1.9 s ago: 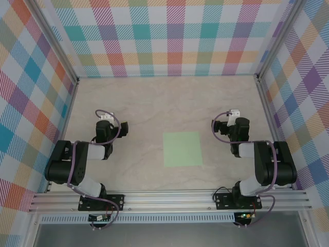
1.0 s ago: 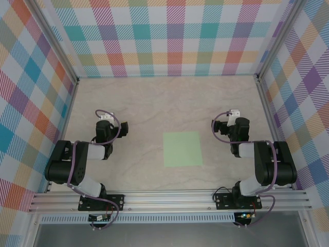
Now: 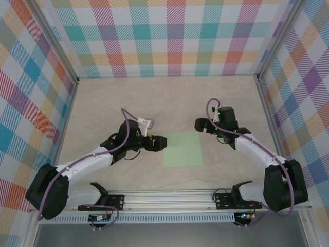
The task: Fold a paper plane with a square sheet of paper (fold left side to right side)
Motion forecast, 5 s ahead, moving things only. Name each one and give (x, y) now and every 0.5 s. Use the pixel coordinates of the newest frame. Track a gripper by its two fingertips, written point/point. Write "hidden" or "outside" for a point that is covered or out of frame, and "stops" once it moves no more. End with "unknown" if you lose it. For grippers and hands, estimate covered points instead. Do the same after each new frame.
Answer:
light green paper sheet: (182, 149) (182, 149) (182, 149) (181, 149) (180, 148) (180, 147) (182, 128) (182, 117) (177, 122) (171, 134) (169, 137)
robot's left gripper: (154, 137)/(167, 140) (167, 154)/(180, 156) (169, 154)/(182, 156) (169, 154)/(182, 156) (169, 154)/(182, 156) (157, 140)/(170, 140) (148, 130)/(157, 127) (162, 119)/(167, 119) (167, 121)/(167, 121) (158, 132)/(158, 132) (156, 136)/(156, 136)
robot's right gripper: (198, 123)/(214, 125) (187, 136)/(204, 138) (184, 139)/(201, 140) (181, 142)/(196, 142) (181, 144)/(192, 144) (182, 144)/(187, 145) (191, 122)/(193, 122) (190, 114)/(191, 114) (190, 115)/(195, 117) (192, 124)/(203, 126) (181, 133)/(185, 135)

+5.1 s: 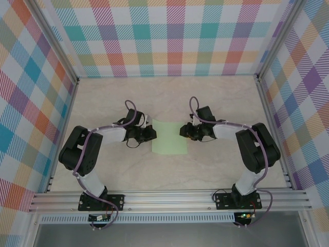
light green paper sheet: (169, 137) (171, 137) (175, 136) (176, 136) stops
robot's left gripper: (156, 137)/(156, 136) (160, 134)/(166, 132) (168, 134)/(175, 131) (170, 133)/(174, 132) (169, 133)/(173, 132) (166, 135)/(174, 133) (169, 136)/(176, 134) (170, 137)/(176, 136) stops
robot's right gripper: (180, 134)/(183, 135) (180, 136)/(184, 138) (181, 135)/(186, 137) (175, 127)/(181, 130) (175, 130)/(175, 130) (182, 133)/(182, 133) (183, 134)/(185, 135) (186, 130)/(192, 131) (193, 131)/(200, 133) (194, 133)/(202, 135) (192, 135)/(198, 137)

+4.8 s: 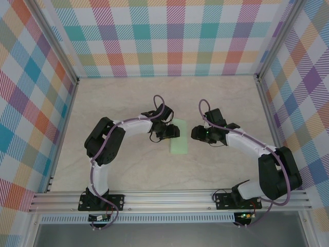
robot's right gripper: (193, 135)/(200, 137) (190, 135)/(195, 137) (187, 139)/(189, 140) (190, 137)/(193, 138) (193, 132)/(196, 133) (188, 138)/(189, 139) (193, 133)/(194, 133) (191, 135)/(192, 135) (189, 137)/(190, 137) stops

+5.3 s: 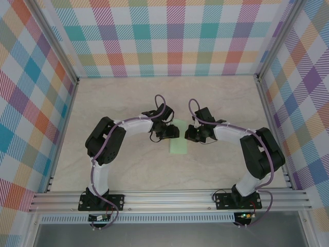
robot's left gripper: (170, 138)/(177, 137) (170, 138)/(177, 137) (168, 137)/(176, 137) (177, 132)/(180, 132) (174, 139)/(178, 138) (172, 139)/(175, 138) (164, 138)/(168, 137) (173, 139)/(176, 138) stops
robot's right gripper: (186, 137)/(186, 137) (185, 140)/(185, 140) (185, 140)/(186, 141) (185, 140)/(186, 141) (185, 140)/(186, 141) (184, 140)/(184, 140) (183, 140)/(184, 140) (183, 140)/(184, 140) (185, 138)/(186, 138) (178, 124)/(179, 124) (176, 125)/(176, 125)

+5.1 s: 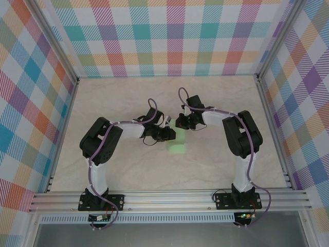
robot's left gripper: (173, 139)/(176, 139) (174, 141)/(177, 141) (173, 149)/(176, 150) (172, 161)/(175, 161) (176, 141)/(179, 141) (175, 143)/(179, 143) (176, 142)/(179, 142) (176, 142)/(179, 142) (178, 139)/(182, 138) (178, 136)/(181, 135) (174, 132)/(178, 130)
robot's right gripper: (176, 126)/(177, 126) (177, 127)/(177, 127) (177, 128)/(177, 128) (177, 128)/(177, 128) (176, 128)/(177, 128) (176, 121)/(180, 122) (186, 137)/(187, 137) (185, 147)/(186, 148) stops

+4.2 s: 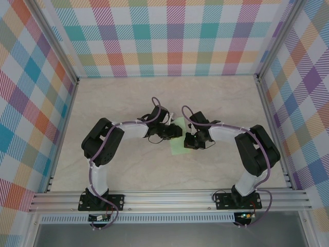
robot's left gripper: (179, 136)/(183, 135) (177, 135)/(180, 134) (173, 130)/(177, 129) (170, 123)/(173, 122) (159, 117)/(164, 115) (153, 132)/(160, 130) (150, 131)/(158, 128) (150, 131)/(158, 129) (170, 135)/(175, 134) stops
robot's right gripper: (186, 146)/(187, 147) (187, 146)/(188, 147) (187, 146)/(188, 146) (187, 146)/(188, 146) (187, 146)/(192, 147) (184, 148)/(200, 149) (177, 151)/(194, 150) (172, 152)/(189, 151) (190, 141)/(205, 144) (191, 143)/(201, 147) (187, 138)/(194, 142)

